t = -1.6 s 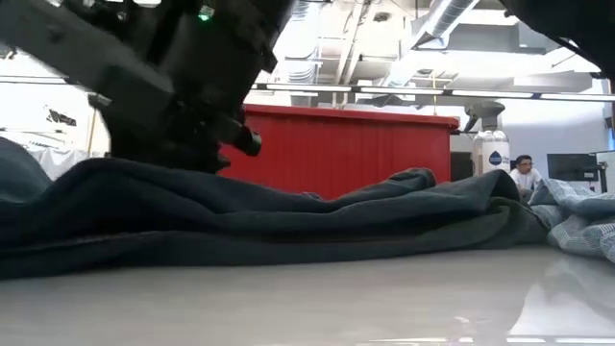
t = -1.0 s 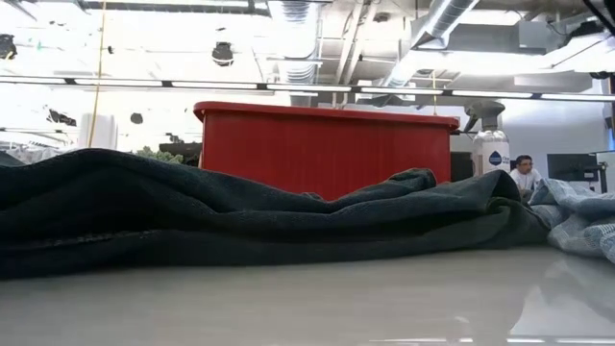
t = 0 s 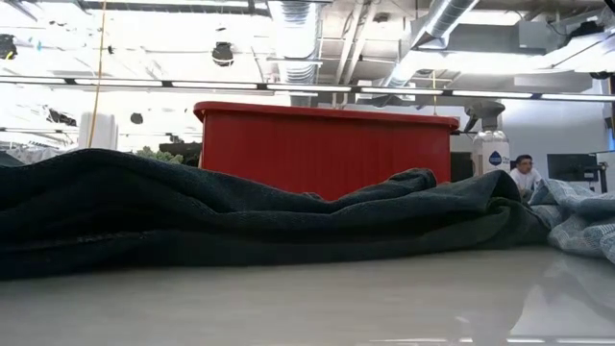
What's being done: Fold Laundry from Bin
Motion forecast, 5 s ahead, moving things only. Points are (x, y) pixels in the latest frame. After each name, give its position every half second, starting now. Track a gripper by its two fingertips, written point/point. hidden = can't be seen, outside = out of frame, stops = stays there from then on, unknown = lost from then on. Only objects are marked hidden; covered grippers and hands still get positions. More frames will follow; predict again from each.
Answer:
dark blue jeans: (255, 215) (252, 215) (250, 215) (231, 189) (218, 164) (216, 158) (229, 190) (238, 196) (239, 199) stops
robot's left gripper: outside outside outside outside outside outside (361, 108)/(361, 108) (430, 133)/(458, 122) (359, 23)/outside (360, 62)/(383, 35) (319, 68)/(329, 37)

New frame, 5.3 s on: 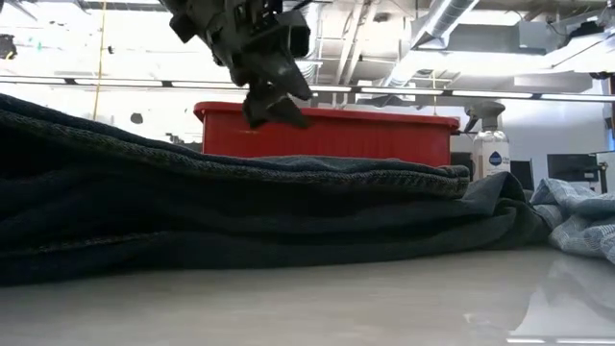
robot's left gripper: (304, 120)/(306, 93) (299, 185)/(290, 163) (292, 212)/(282, 191) (307, 175)/(307, 175) (292, 180)/(292, 180) (290, 183)/(290, 181) (283, 139)/(284, 124) outside outside outside (102, 28)/outside
robot's right gripper: outside outside outside outside outside outside outside outside (298, 115)/(298, 115) (356, 207)/(356, 207) (364, 222)/(365, 222)

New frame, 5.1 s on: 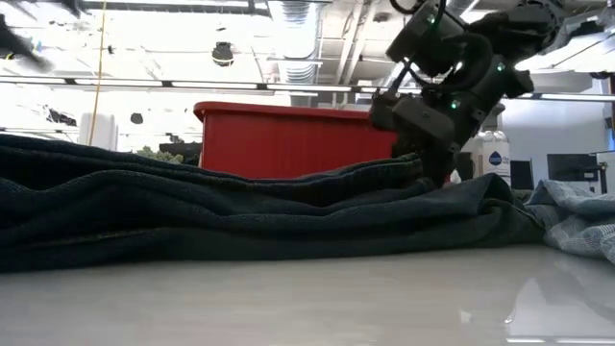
robot's left gripper: (57, 62)/(90, 21) (74, 23)/outside (29, 209)/(42, 194) (15, 200)/(34, 204) (67, 88)/(76, 57) (64, 196)/(74, 176) (46, 174)/(68, 160) (44, 109)/(88, 86) outside outside outside
robot's right gripper: (368, 217)/(368, 218) (323, 101)/(323, 101) (267, 173)/(267, 173) (250, 189)/(250, 190) (280, 81)/(280, 82) (263, 111)/(263, 112) (259, 99)/(259, 99) (264, 53)/(264, 54) (266, 42)/(266, 43) (268, 50)/(268, 51) (268, 49)/(268, 50)

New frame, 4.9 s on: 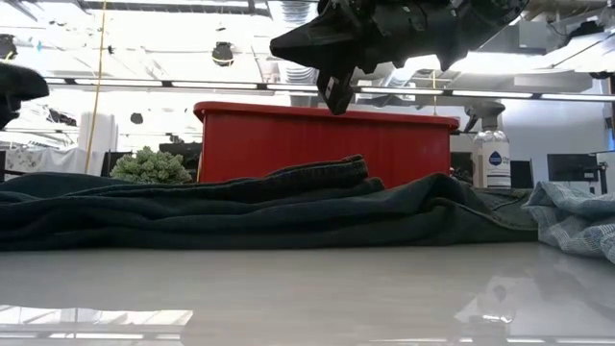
dark blue jeans: (250, 213) (264, 214) (256, 204) (247, 194) (235, 183) (225, 172) (219, 168) (207, 163) (192, 159) (172, 166) (168, 168)
robot's left gripper: outside outside/(23, 224) (22, 228)/(23, 227) (55, 134)/(55, 134) (54, 34)/(54, 34) (87, 6)/(87, 6) outside outside outside outside outside
robot's right gripper: (268, 49)/(268, 50) (268, 48)/(268, 49) (268, 46)/(268, 47) (313, 127)/(313, 127) (308, 205)/(308, 206) (231, 211)/(231, 211) (241, 155)/(241, 155) (225, 127)/(225, 127) (232, 154)/(232, 155) (208, 228)/(208, 228) (203, 142)/(203, 142)

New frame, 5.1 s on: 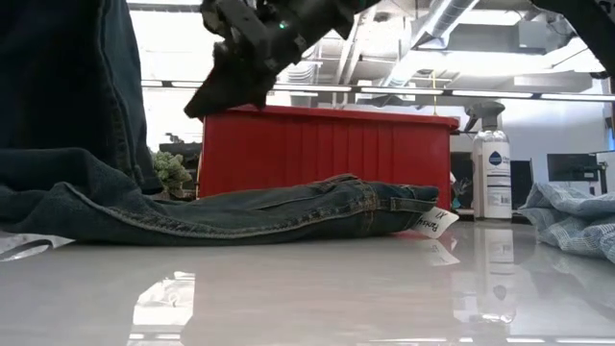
dark blue jeans: (168, 168) (168, 168) (168, 163) (168, 163) (168, 163) (171, 164) (182, 170) (194, 175) (203, 180) (202, 185) (202, 185)
robot's left gripper: outside outside outside outside outside outside outside (304, 41)/(305, 40) (335, 116)/(336, 116) (351, 138)/(364, 130) (364, 7)/outside
robot's right gripper: (186, 117)/(186, 117) (139, 117)/(139, 117) (81, 92)/(81, 93) (88, 125)/(89, 126) (134, 149)/(134, 149) (273, 126)/(273, 126) (361, 29)/(361, 29) outside outside outside outside

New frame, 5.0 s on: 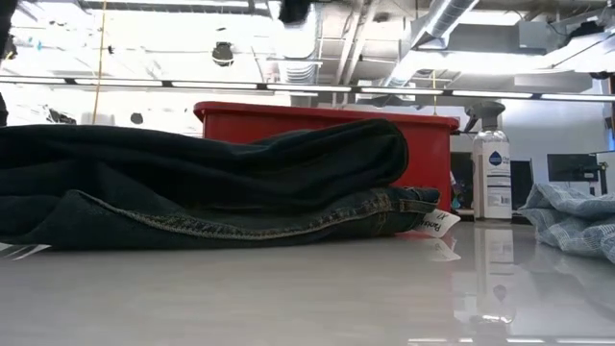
dark blue jeans: (202, 185) (202, 186) (204, 188) (207, 190) (223, 191) (242, 193) (253, 197) (259, 202) (264, 208) stops
robot's left gripper: (364, 7)/outside outside outside (193, 139)/(203, 105) (184, 226)/(202, 203) (210, 212)/(231, 191) (216, 204)/(238, 180) (224, 109)/(234, 74) (256, 203)/(268, 193) (271, 171)/(276, 166) (262, 99)/(263, 98)
robot's right gripper: outside outside (275, 71)/(275, 71) (283, 190)/(283, 191) (302, 219)/(302, 219) (320, 104)/(320, 104) (387, 248)/(387, 249) (384, 247)/(384, 247) (382, 245)/(382, 246) (356, 139)/(356, 139) (324, 146)/(324, 146)

